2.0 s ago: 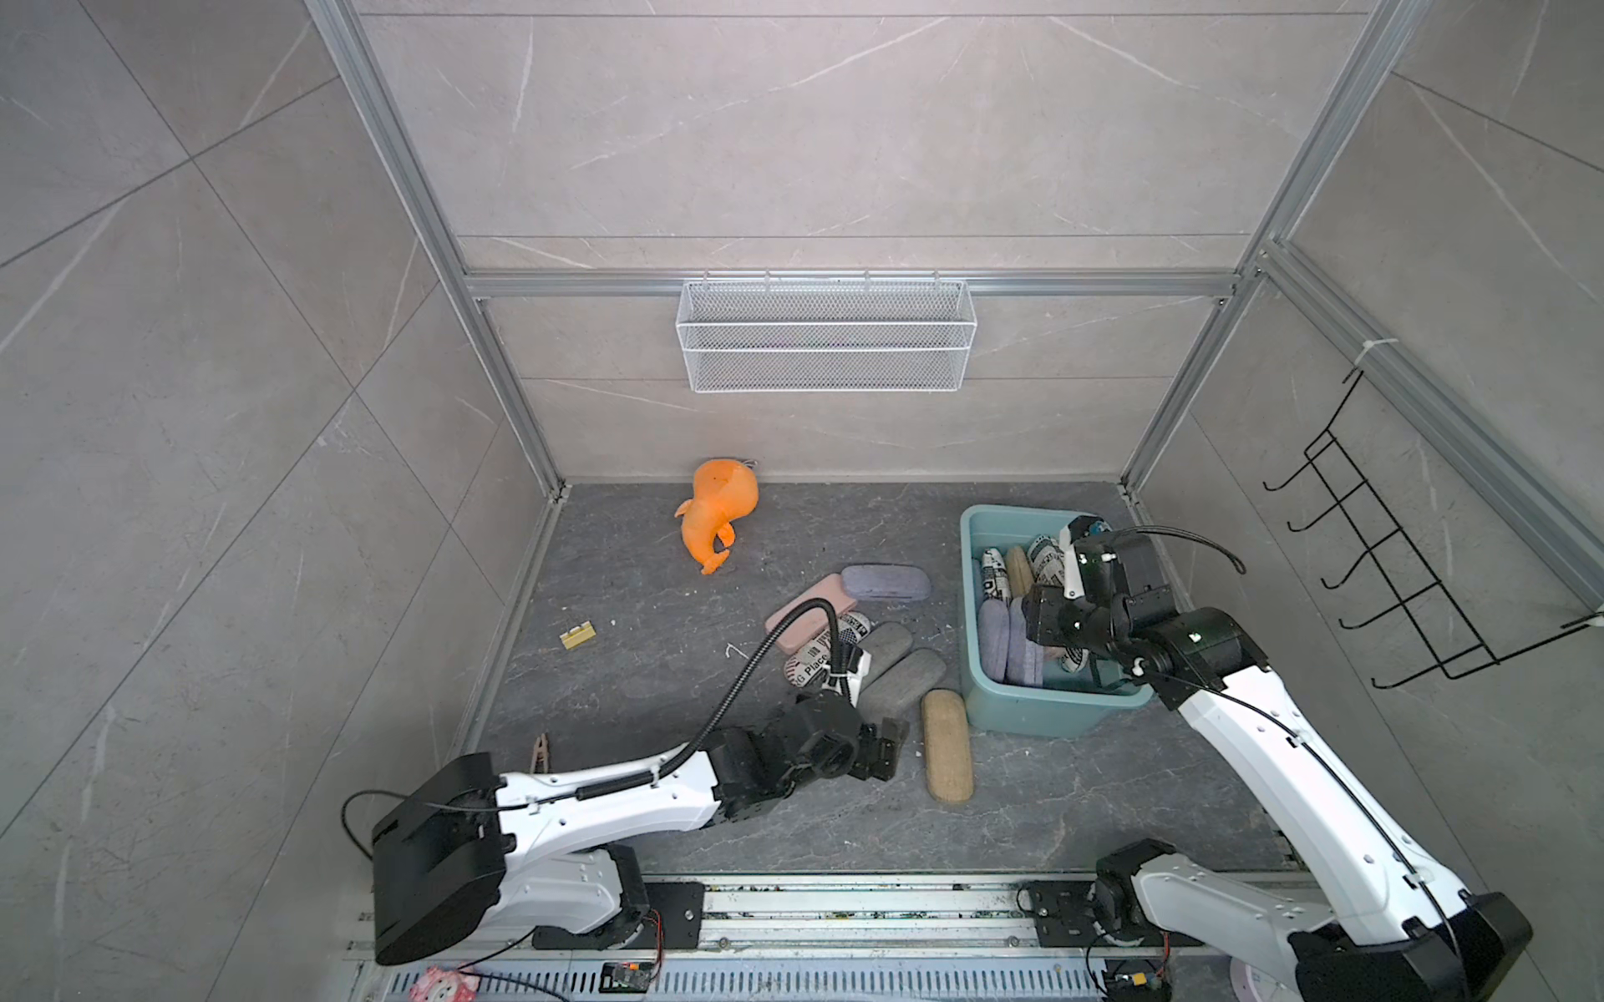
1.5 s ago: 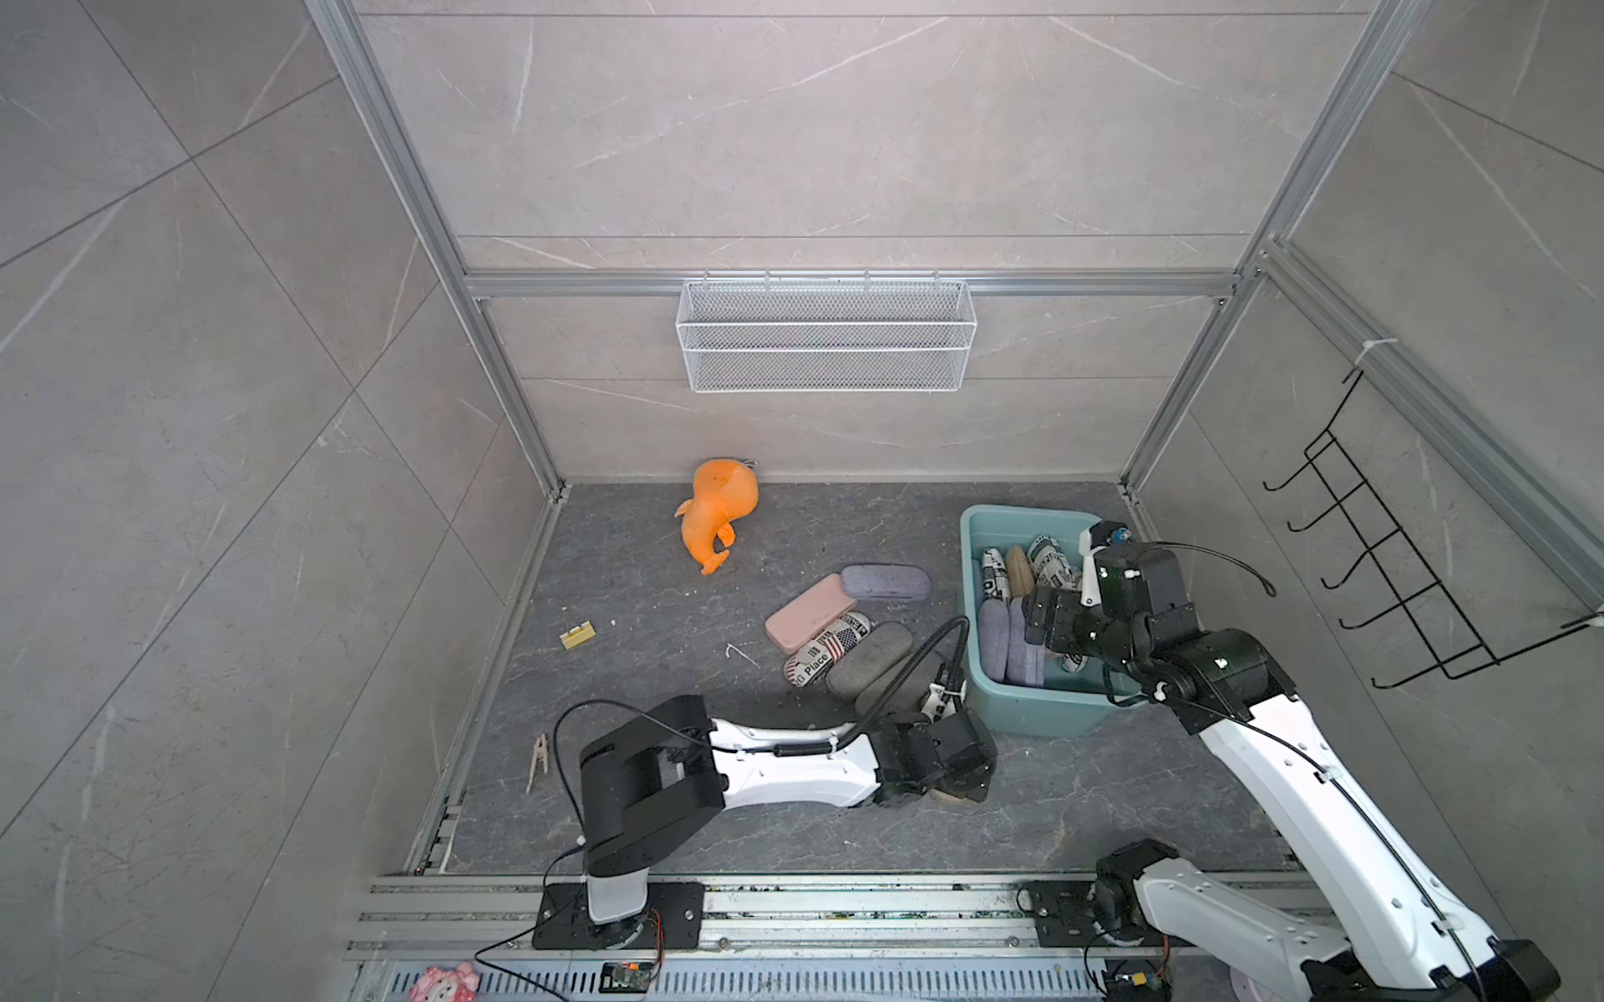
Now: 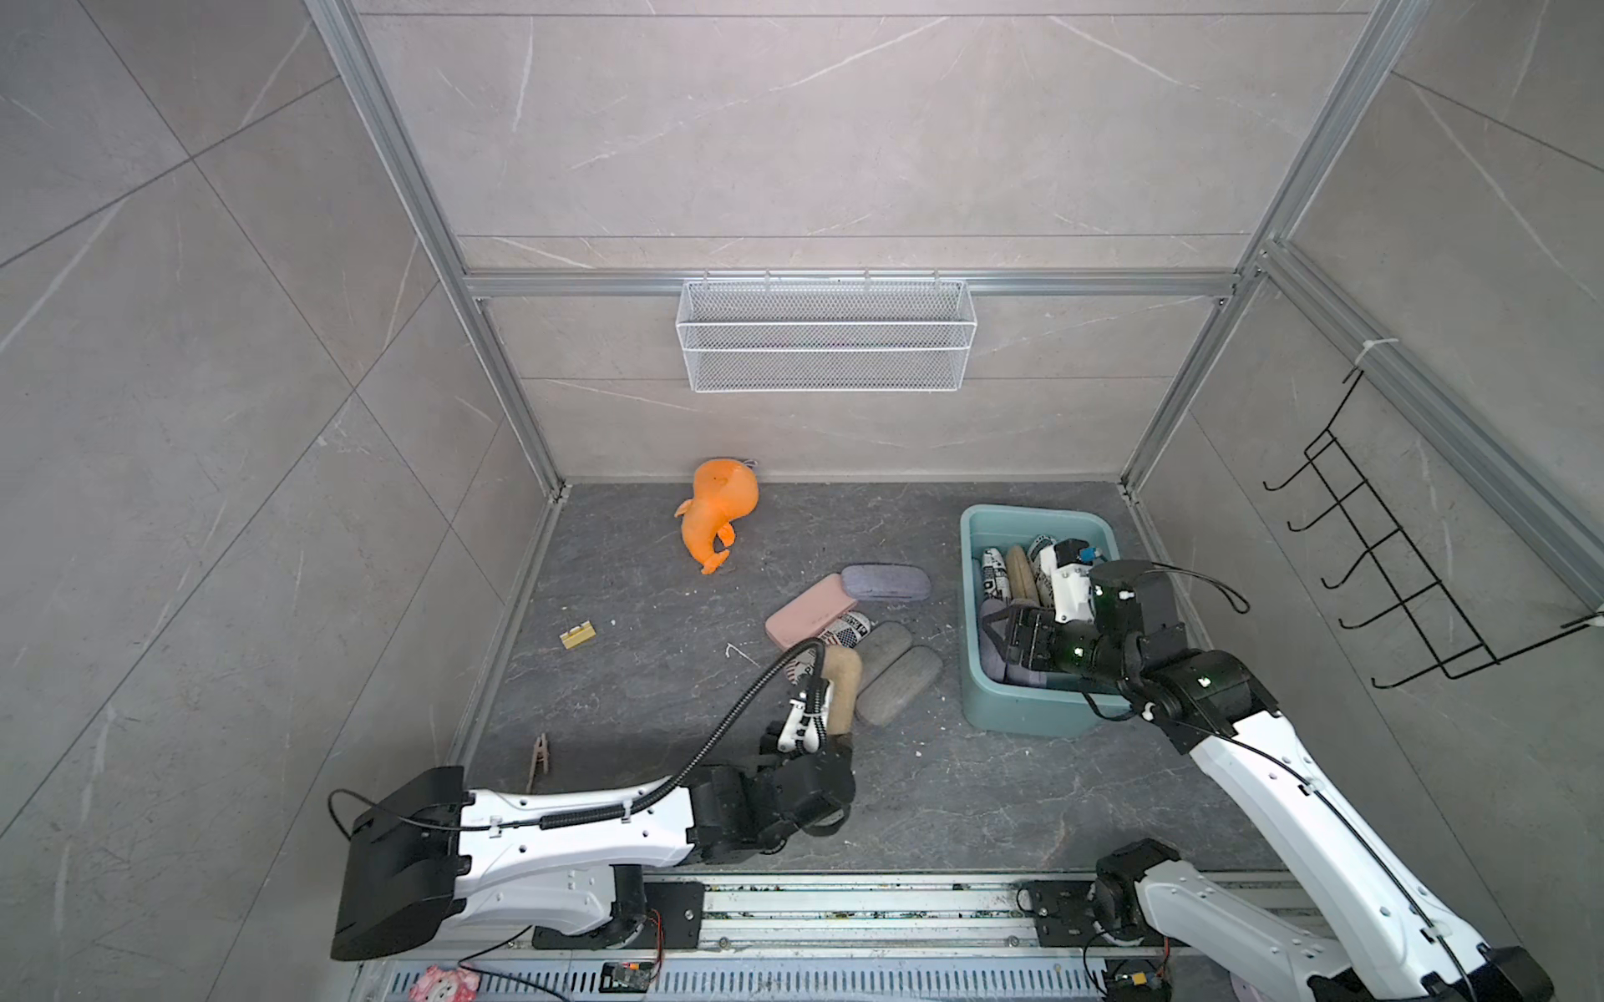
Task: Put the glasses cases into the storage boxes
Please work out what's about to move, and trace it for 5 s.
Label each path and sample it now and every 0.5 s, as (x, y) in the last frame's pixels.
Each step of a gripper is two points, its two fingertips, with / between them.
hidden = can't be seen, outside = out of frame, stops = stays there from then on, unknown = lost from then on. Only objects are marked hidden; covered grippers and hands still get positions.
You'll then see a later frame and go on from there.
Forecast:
tan glasses case: (840, 696) (799, 676) (808, 663) (811, 657) (868, 613) (967, 567) (994, 571) stops
robot's left gripper: (806, 726)/(848, 738) (775, 697)/(814, 701) (796, 684)/(833, 695) (803, 679)/(839, 691) (778, 679)/(835, 696) (743, 689)/(801, 700) (742, 698)/(801, 708) (745, 696)/(806, 707) (762, 686)/(824, 697) (781, 648)/(844, 658) (785, 610)/(838, 621)
robot's right gripper: (983, 622)/(1024, 627) (950, 616)/(983, 618) (844, 634)/(879, 627) (804, 638)/(824, 634) (822, 615)/(842, 610) (1013, 527)/(1038, 529) (980, 545)/(1002, 547) (980, 550)/(1012, 553) (998, 571)/(1016, 573) (1004, 573)/(1046, 578) (1001, 590)/(1045, 594)

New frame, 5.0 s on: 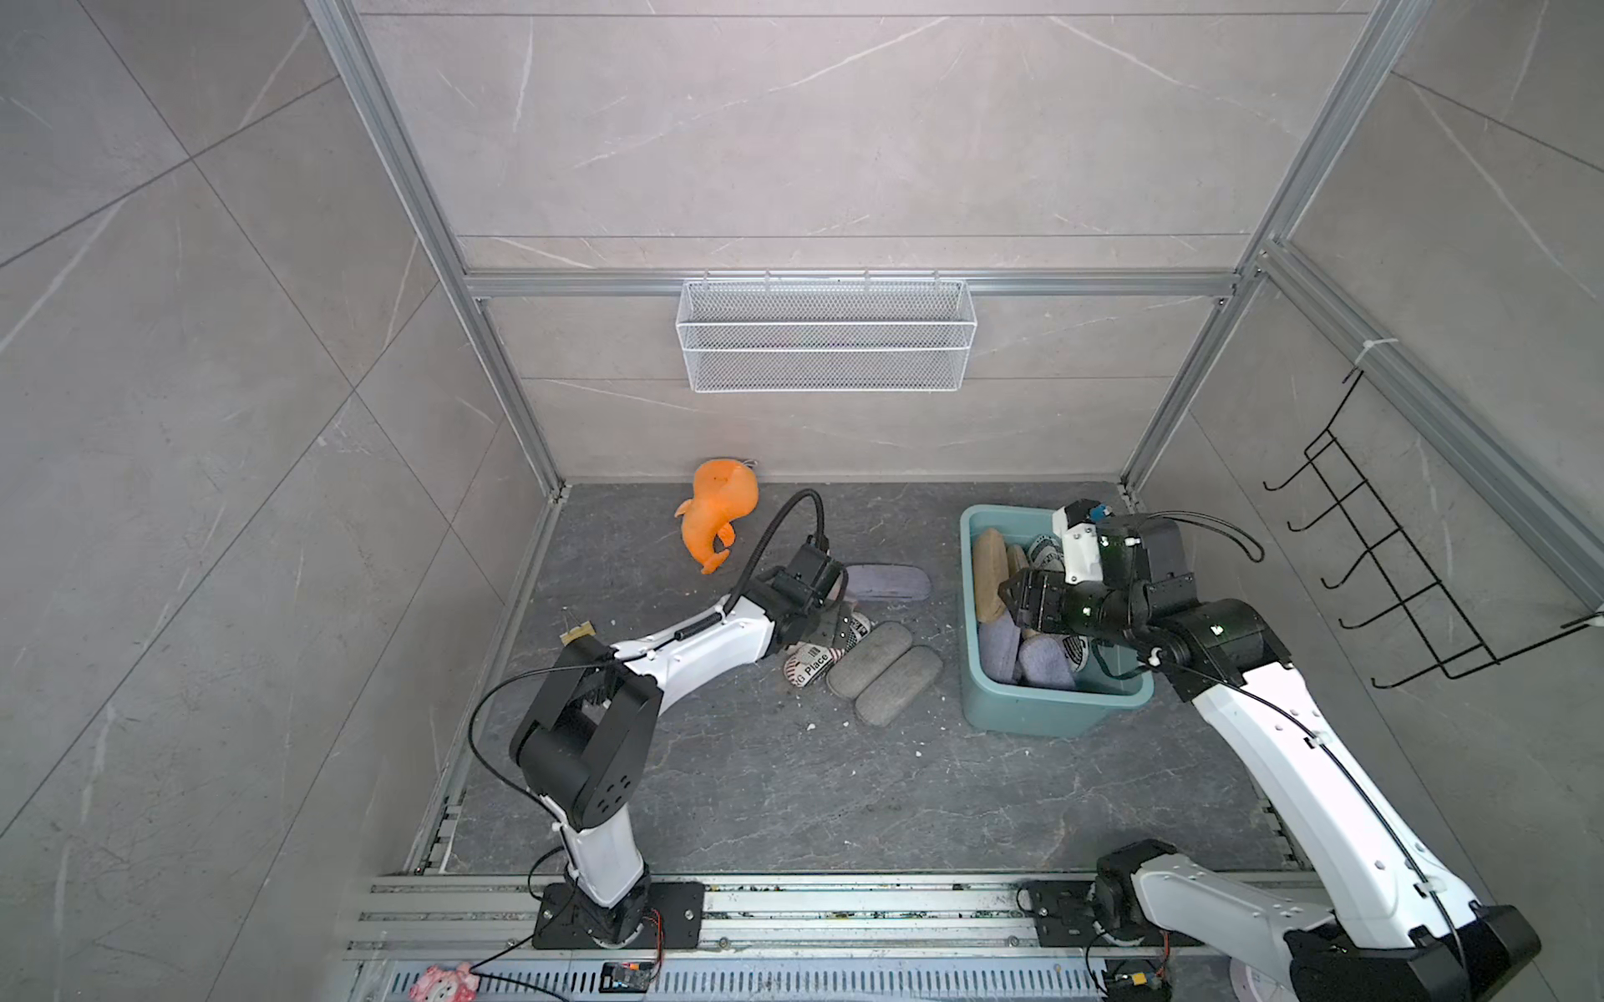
pink glasses case: (810, 611) (810, 614) (806, 618) (791, 636) (775, 655) (768, 661) (767, 639) (773, 625) (795, 625) (818, 622) (812, 614)
robot's left gripper: (785, 609)/(838, 621) (778, 597)/(827, 612) (783, 618)/(828, 631) (769, 639)/(810, 646) (730, 683)/(788, 686) (738, 682)/(790, 684) (736, 684)/(780, 685) (749, 667)/(790, 668) (799, 660)/(836, 668) (807, 650)/(843, 659) (804, 645)/(843, 655)
robot's right gripper: (1001, 590)/(1045, 594) (997, 592)/(1044, 596) (992, 592)/(1039, 597) (984, 591)/(1029, 595) (972, 587)/(1017, 589) (962, 588)/(1007, 589) (938, 589)/(980, 587) (907, 585)/(944, 581) (858, 616)/(896, 609) (807, 616)/(835, 611) (805, 609)/(821, 607)

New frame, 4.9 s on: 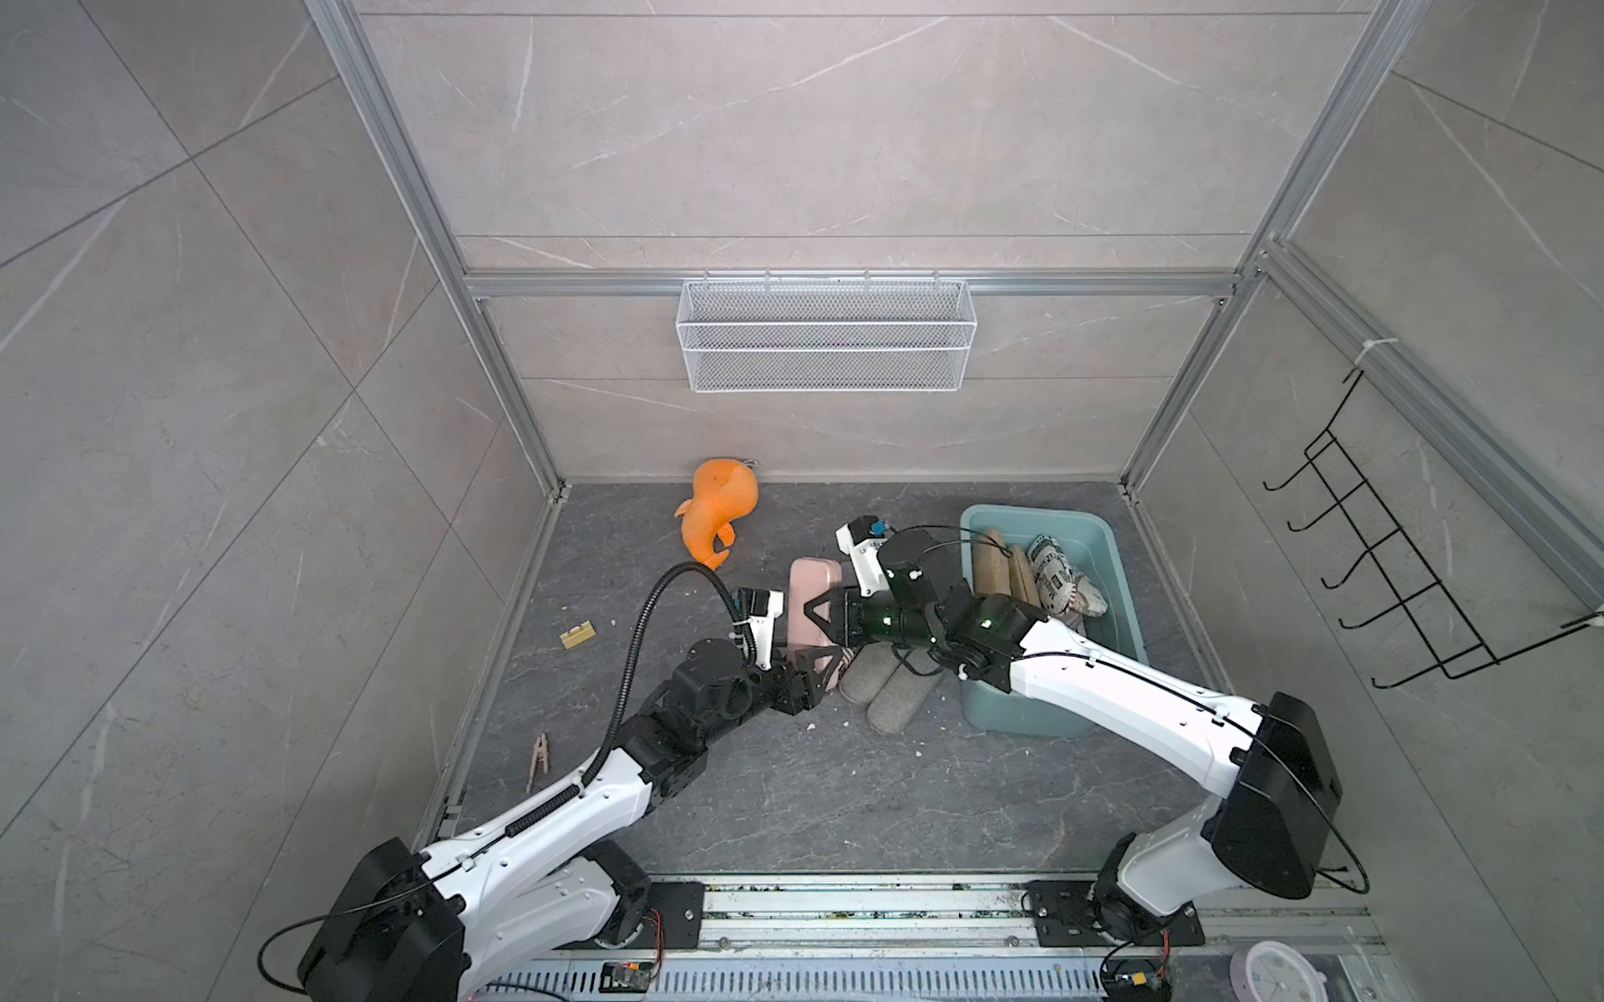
pink glasses case: (812, 614) (817, 608) (922, 578) (1048, 596) (1090, 643) (1088, 646) (1086, 649) (1085, 651) (1085, 651) hidden hidden
newspaper-print glasses case: (835, 656) (835, 656) (835, 656) (835, 656) (835, 656) (835, 656) (835, 656) (833, 655) (820, 650) (790, 640) (777, 631)
robot's left gripper: (805, 645)/(841, 654) (800, 641)/(849, 656) (761, 661)/(813, 673) (758, 672)/(812, 681) (759, 673)/(813, 681) (779, 666)/(832, 673) (788, 667)/(839, 673) (801, 653)/(853, 664) (805, 664)/(840, 673) (762, 683)/(798, 689) (769, 661)/(802, 668)
robot's right gripper: (805, 609)/(822, 607) (804, 604)/(820, 602) (884, 562)/(903, 560) (1054, 571)/(1078, 572) (1082, 611)/(1106, 613) (1080, 599)/(1107, 602) (1068, 588)/(1082, 590) (1035, 575)/(1084, 583) (990, 581)/(1037, 581) (912, 578)/(951, 574) (811, 612)/(850, 600)

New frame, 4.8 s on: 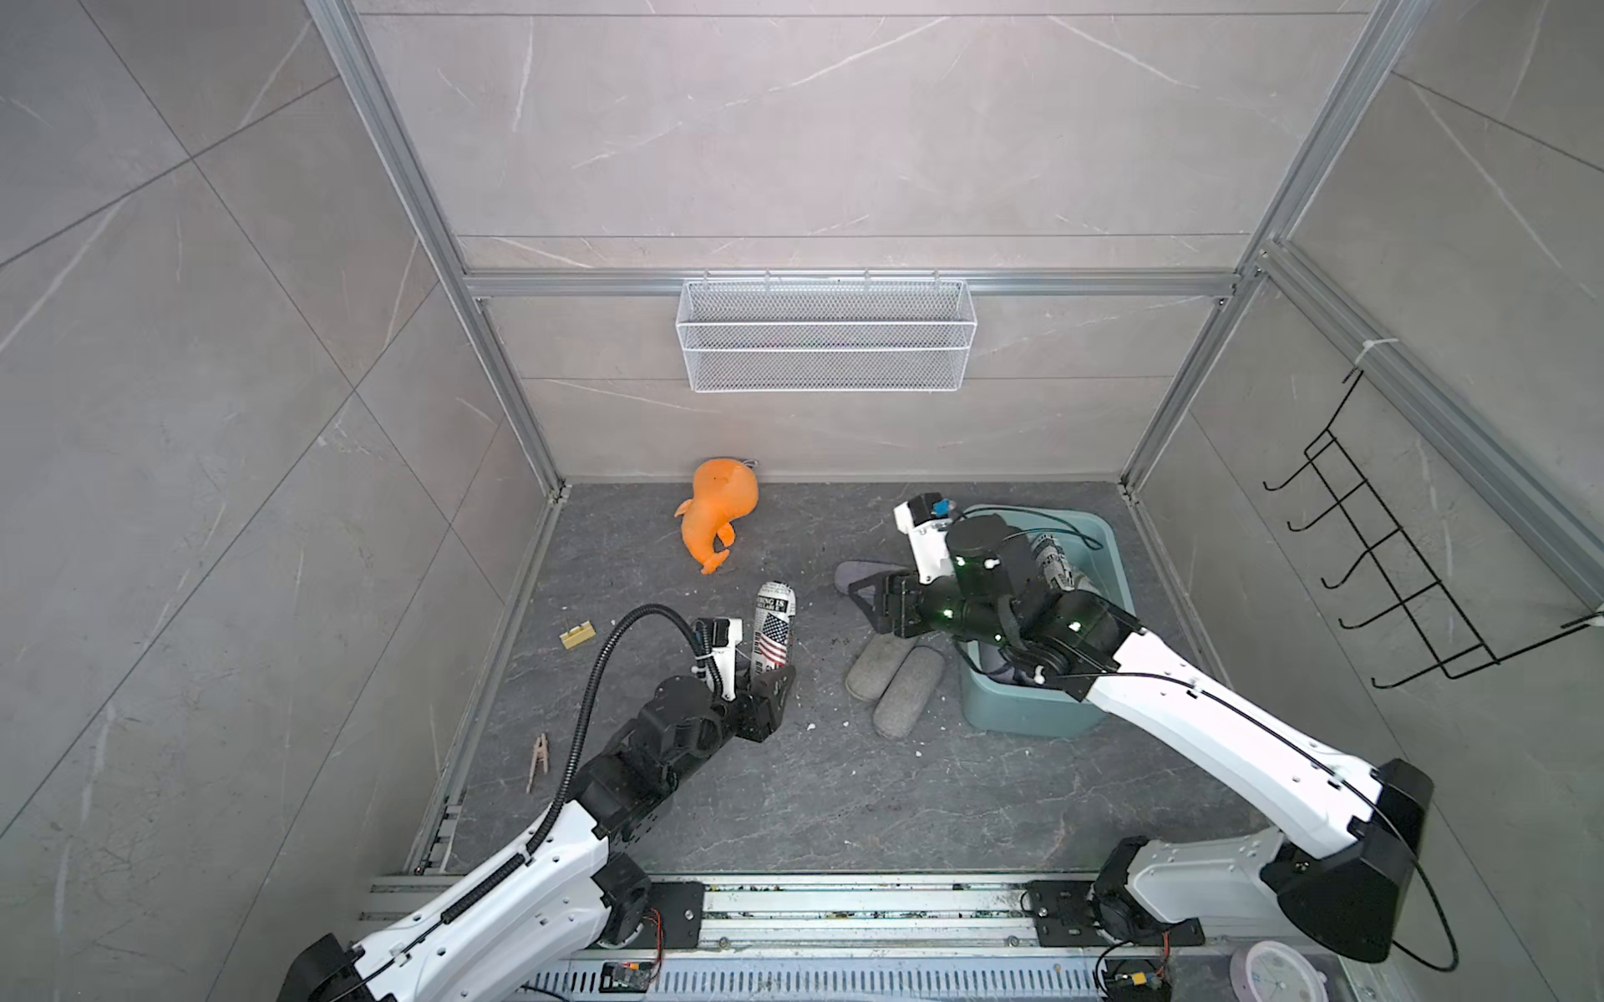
newspaper-print glasses case: (772, 634) (785, 627) (791, 615) (831, 597) (927, 574) (1035, 591) (1079, 610) (1084, 616) (1043, 628) (1033, 639) (1033, 639)
robot's left gripper: (759, 664)/(793, 671) (778, 659)/(809, 666) (770, 650)/(818, 660) (705, 676)/(762, 667) (677, 709)/(736, 688) (680, 704)/(741, 683) (711, 695)/(771, 678) (724, 687)/(784, 673) (728, 687)/(788, 674) (734, 689)/(792, 678) (811, 660)/(868, 667)
robot's right gripper: (849, 591)/(888, 583) (793, 614)/(829, 605) (777, 614)/(796, 610) (793, 573)/(815, 568) (916, 555)/(940, 551) (1023, 568)/(1052, 568) (1072, 576)/(1102, 579) (1067, 573)/(1096, 574) (1024, 593)/(1050, 594) (1012, 591)/(1054, 594) (1009, 590)/(1062, 595)

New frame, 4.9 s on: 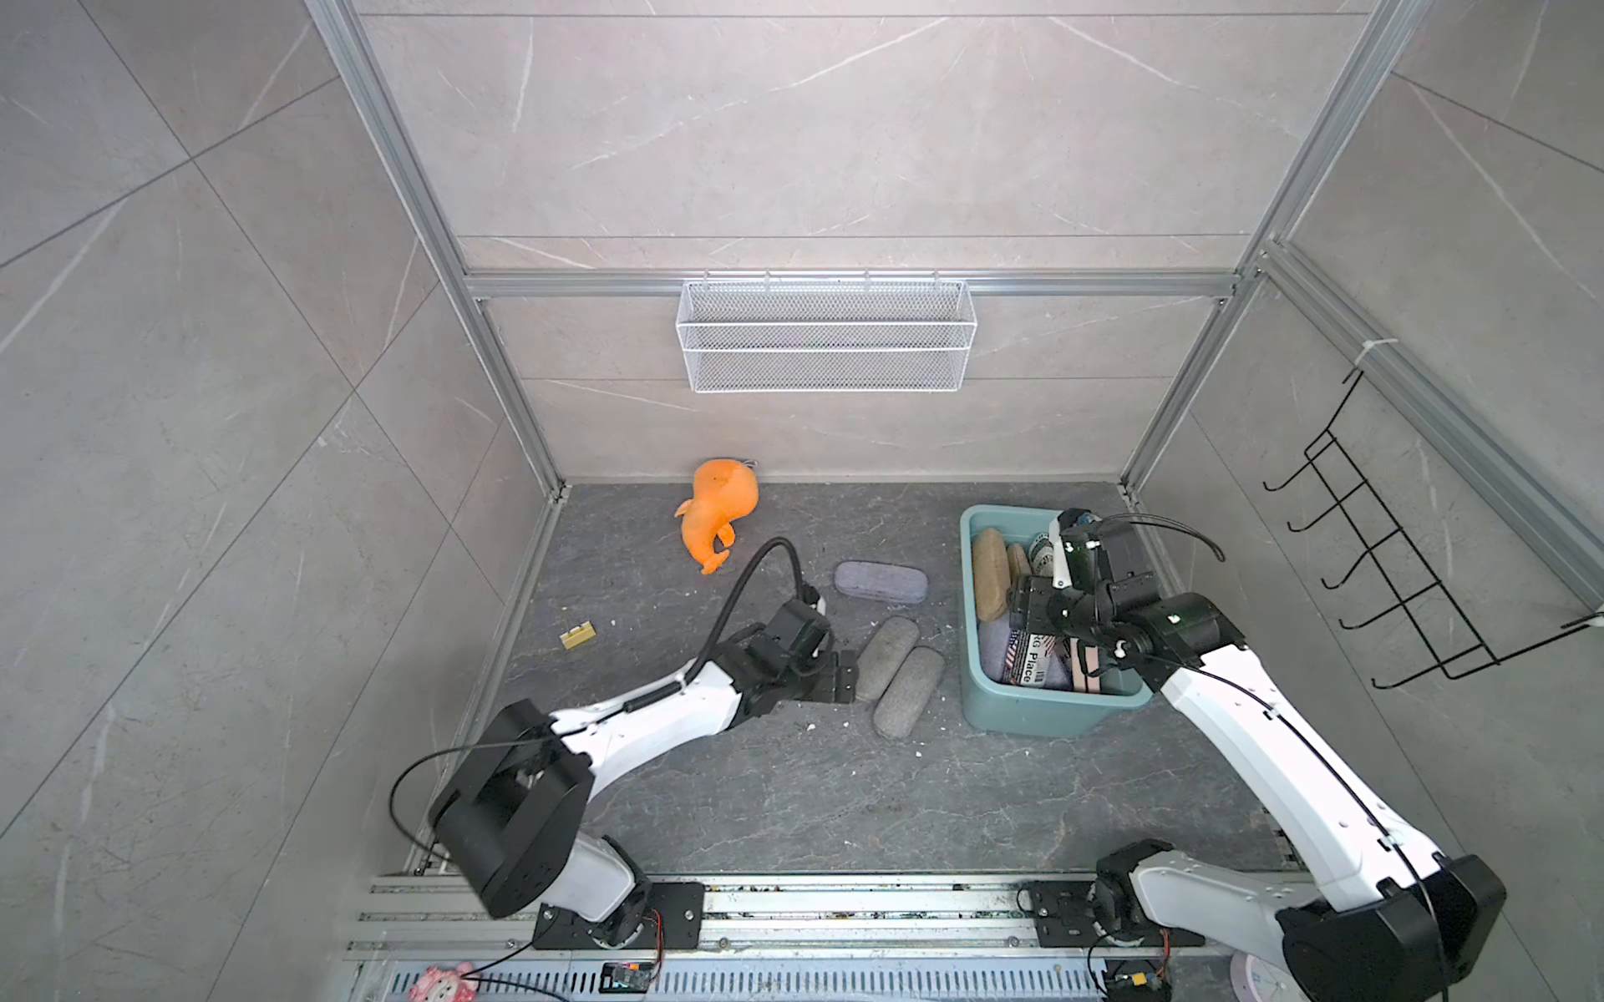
grey glasses case: (882, 659) (884, 660) (877, 662) (832, 663) (787, 646) (784, 634) (797, 616) (1006, 555) (1107, 631) stops
robot's left gripper: (799, 670)/(856, 674) (855, 654)/(898, 668) (865, 668)/(900, 685) (806, 699)/(843, 712) (769, 664)/(804, 672) (779, 662)/(813, 670) (766, 655)/(819, 667) (737, 663)/(792, 671) (755, 656)/(813, 663) (789, 653)/(846, 662) (879, 675)/(936, 706)
robot's right gripper: (1008, 595)/(1059, 600) (1001, 587)/(1056, 591) (988, 587)/(1042, 589) (949, 592)/(996, 590) (818, 620)/(859, 608) (774, 621)/(803, 613) (785, 609)/(804, 604) (995, 509)/(1020, 508) (1106, 588)/(1132, 589) (1087, 608)/(1134, 612) (1058, 586)/(1117, 597)

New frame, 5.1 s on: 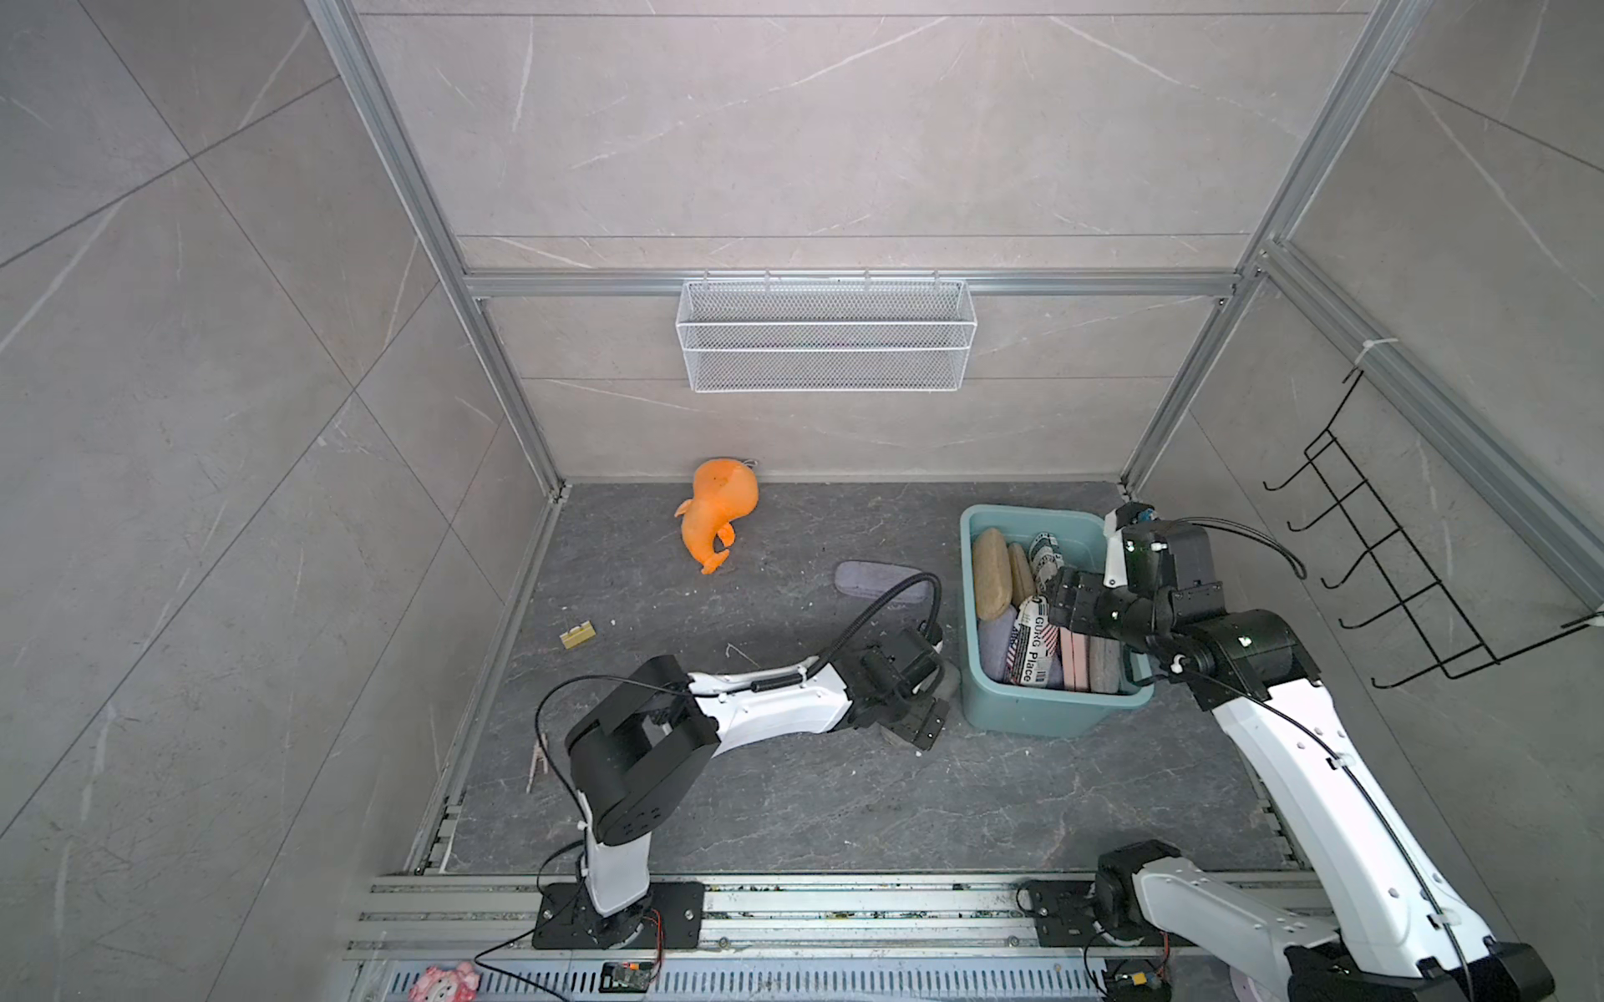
grey glasses case: (920, 701) (920, 701) (849, 683) (778, 664) (732, 653) (723, 657) (733, 655) (747, 647) (749, 643) (759, 632) (812, 611)
robot's left gripper: (885, 689)/(937, 722) (886, 704)/(920, 728) (835, 715)/(870, 735) (750, 698)/(789, 702) (716, 690)/(752, 684) (715, 694)/(749, 686) (729, 691)/(759, 686) (745, 687)/(774, 685) (750, 677)/(780, 676) (729, 680)/(777, 681) (702, 699)/(754, 692)
robot's right gripper: (1049, 587)/(1108, 597) (1037, 590)/(1092, 599) (1012, 583)/(1057, 593) (906, 592)/(947, 591) (846, 606)/(888, 600) (821, 609)/(863, 601) (779, 626)/(824, 613) (739, 634)/(778, 620) (739, 631)/(761, 625) (746, 619)/(766, 613) (768, 603)/(789, 597)

